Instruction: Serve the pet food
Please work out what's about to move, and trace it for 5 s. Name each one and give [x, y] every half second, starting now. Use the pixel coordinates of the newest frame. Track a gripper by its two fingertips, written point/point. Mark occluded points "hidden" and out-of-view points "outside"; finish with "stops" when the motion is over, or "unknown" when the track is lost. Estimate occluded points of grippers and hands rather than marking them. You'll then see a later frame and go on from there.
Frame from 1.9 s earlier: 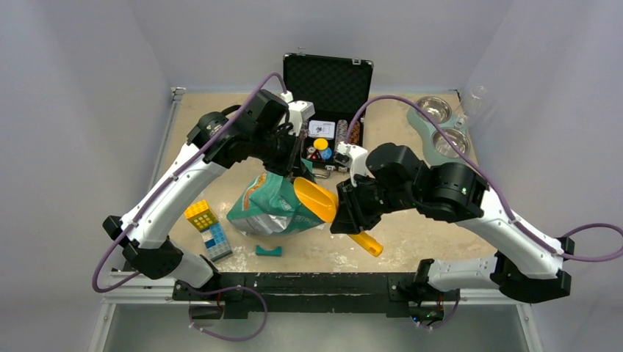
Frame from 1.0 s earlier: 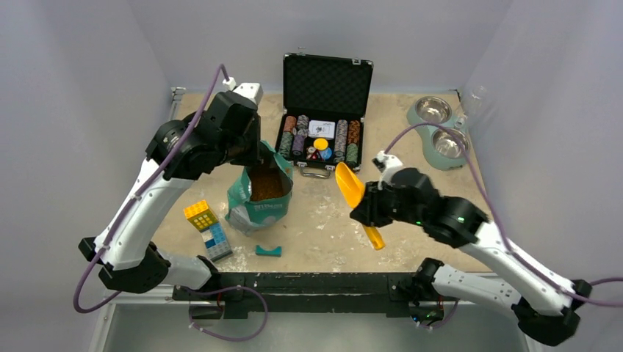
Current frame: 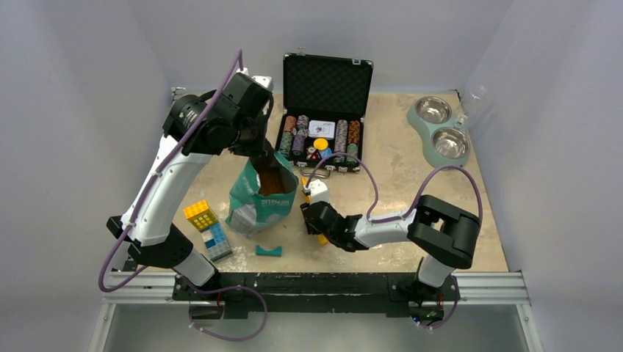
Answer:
yellow plastic scoop: [313, 210] [319, 220] [325, 229] [342, 236] [359, 226] [342, 219] [341, 220] [346, 218] [348, 225] [358, 229] [346, 220]
green pet food bag: [262, 196] [261, 196] [261, 196] [265, 197] [273, 201] [273, 203] [281, 207] [292, 211] [298, 218] stops
robot's left gripper: [261, 150]/[261, 150] [261, 153]/[261, 153] [260, 154]/[260, 154] [272, 158]/[272, 158] [289, 163]/[289, 163] [296, 169]/[296, 169] [309, 183]/[309, 183] [338, 196]/[338, 196] [350, 213]/[350, 213] stops
robot's right gripper: [306, 220]/[315, 216] [305, 229]/[315, 226] [311, 227]/[317, 227] [342, 262]/[346, 260] [391, 244]/[394, 240] [354, 243]/[357, 239] [346, 233]/[351, 231] [353, 236]/[358, 234] [355, 242]/[360, 242] [366, 244]/[370, 244] [355, 225]/[359, 226]

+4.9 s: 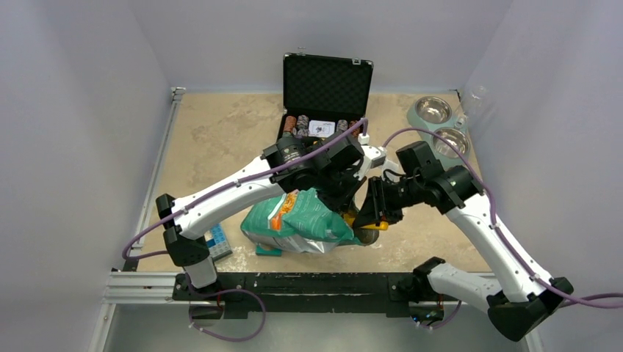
yellow plastic scoop: [347, 221] [340, 216] [333, 212] [328, 210] [330, 215] [334, 222] [335, 223] [336, 223] [337, 215] [336, 209] [336, 207]
green pet food bag: [303, 220] [299, 218] [296, 216] [289, 216] [282, 217] [281, 218] [279, 219] [280, 219] [281, 215] [278, 213] [276, 212]
robot's left gripper: [348, 213]/[348, 213] [359, 214]/[359, 214] [342, 197]/[342, 197] [337, 198]/[337, 198] [316, 195]/[316, 195] [307, 195]/[307, 195] [302, 196]/[302, 196] [312, 195]/[312, 195] [308, 181]/[308, 181] [296, 177]/[296, 177] [293, 173]/[293, 173]
robot's right gripper: [356, 224]/[360, 225] [360, 235]/[364, 235] [330, 214]/[333, 214] [324, 219]/[326, 219] [337, 227]/[338, 227] [345, 233]/[346, 233] [349, 234]/[349, 234] [349, 232]/[349, 233] [351, 223]/[351, 225] [353, 218]/[354, 220] [357, 218]/[357, 220]

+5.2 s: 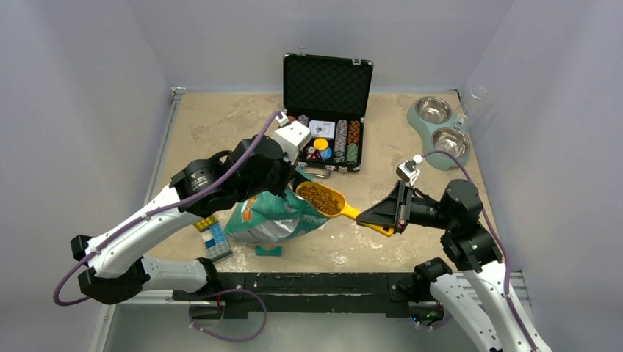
yellow plastic scoop: [336, 206] [336, 204] [337, 200] [336, 195] [339, 180] [362, 142] [399, 121] [429, 128] [440, 137] [448, 146] [451, 149]
green pet food bag: [275, 212] [273, 210] [270, 207] [267, 205] [264, 203] [262, 202] stops
robot's left gripper: [292, 173]/[292, 173] [286, 169]/[286, 169] [273, 163]/[273, 163] [259, 157]/[259, 157] [244, 152]/[244, 152] [240, 158]/[240, 158] [242, 166]/[242, 166] stops
robot's right gripper: [357, 217]/[357, 220] [358, 215]/[358, 218] [359, 215]/[359, 217] [358, 207]/[358, 210] [359, 194]/[358, 197] [371, 152]/[370, 156] [400, 130]/[399, 134] [429, 136]/[428, 140] [439, 148]/[438, 152] [446, 150]/[445, 154] [452, 148]/[451, 153]

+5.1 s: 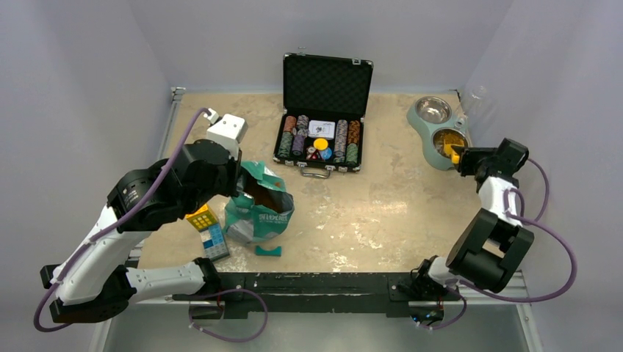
yellow plastic scoop: [452, 149] [456, 151] [458, 151] [457, 142] [449, 139] [360, 188] [341, 207] [323, 219] [317, 219] [312, 213] [305, 211]
green pet food bag: [258, 204] [258, 204] [258, 204] [259, 205] [264, 207] [270, 210] [272, 214] [275, 218] [280, 220] [279, 219] [271, 218]
robot's left gripper: [240, 170]/[240, 170] [240, 170]/[240, 170] [241, 170]/[241, 170] [241, 170]/[241, 170] [255, 173]/[255, 173] [277, 175]/[277, 175] [284, 182]/[284, 182] [303, 200]/[303, 200] [317, 201]/[317, 201] [326, 205]/[326, 205] [307, 203]/[307, 203]
robot's right gripper: [453, 148]/[452, 154] [458, 149]/[458, 154] [459, 145]/[460, 151] [452, 141]/[456, 146] [449, 136]/[454, 140] [377, 200]/[380, 199] [358, 229]/[360, 229] [317, 225]/[323, 224] [325, 228]/[330, 229] [326, 229]/[331, 229] [299, 224]/[301, 225]

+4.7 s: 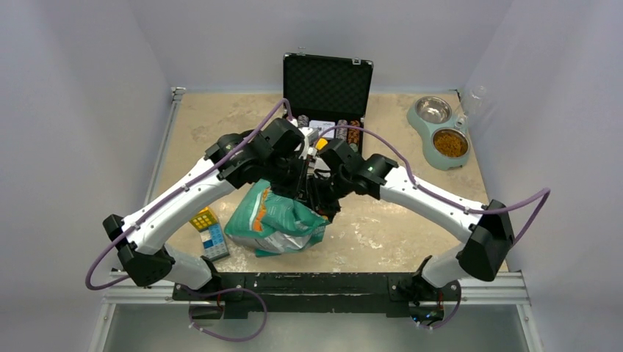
yellow plastic scoop: [302, 209] [308, 212] [313, 215] [312, 214] [313, 215] [317, 215] [321, 214] [324, 202] [347, 164] [385, 125] [417, 106]
green pet food bag: [275, 219] [268, 217] [260, 215] [259, 215] [259, 215] [258, 214] [252, 210] stops
yellow and blue toy blocks: [209, 231] [205, 231] [202, 231] [201, 231] [201, 231] [201, 231] [199, 232] [196, 233] stops
robot's left gripper: [309, 201]/[309, 201] [294, 194]/[294, 194] [281, 189]/[281, 189] [283, 191]/[283, 191] [282, 190]/[282, 190] [278, 187]/[278, 187] [267, 177]/[267, 177] [246, 163]/[246, 163] [234, 158]/[234, 158] [246, 166]/[246, 166] [251, 168]/[251, 168]
robot's right gripper: [299, 225]/[303, 225] [313, 221]/[314, 221] [331, 224]/[331, 225] [326, 222]/[326, 224] [330, 221]/[330, 224] [337, 222]/[336, 224] [344, 225]/[343, 227] [346, 215]/[345, 218] [361, 180]/[360, 183] [392, 132]/[391, 136] [422, 114]/[421, 118]

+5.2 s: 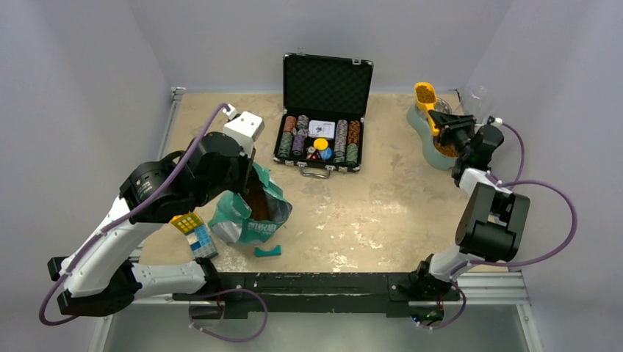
yellow plastic scoop: [427, 105] [436, 110] [439, 113] [439, 114] [438, 114] [439, 114] [430, 119] [388, 153] [348, 204] [345, 214] [319, 201]
green pet food bag: [249, 207] [250, 207] [251, 207] [251, 207] [251, 207] [251, 207] [252, 208] [256, 210] [272, 215] stops
robot's left gripper: [252, 168]/[252, 168] [253, 166]/[253, 166] [254, 165]/[254, 165] [255, 164]/[255, 164] [255, 163]/[255, 163] [255, 163]/[255, 163] [257, 167]/[257, 167] [266, 174]/[266, 174] [296, 179]/[296, 179] [297, 182]/[297, 182] [298, 184]/[298, 184]
robot's right gripper: [429, 112]/[428, 117] [437, 114]/[436, 119] [441, 114]/[439, 119] [439, 114]/[438, 119] [441, 108]/[441, 114] [442, 108]/[442, 113] [441, 112]/[441, 118] [380, 168]/[382, 170] [369, 217]/[371, 216] [366, 223]/[368, 223] [326, 203]/[331, 203]

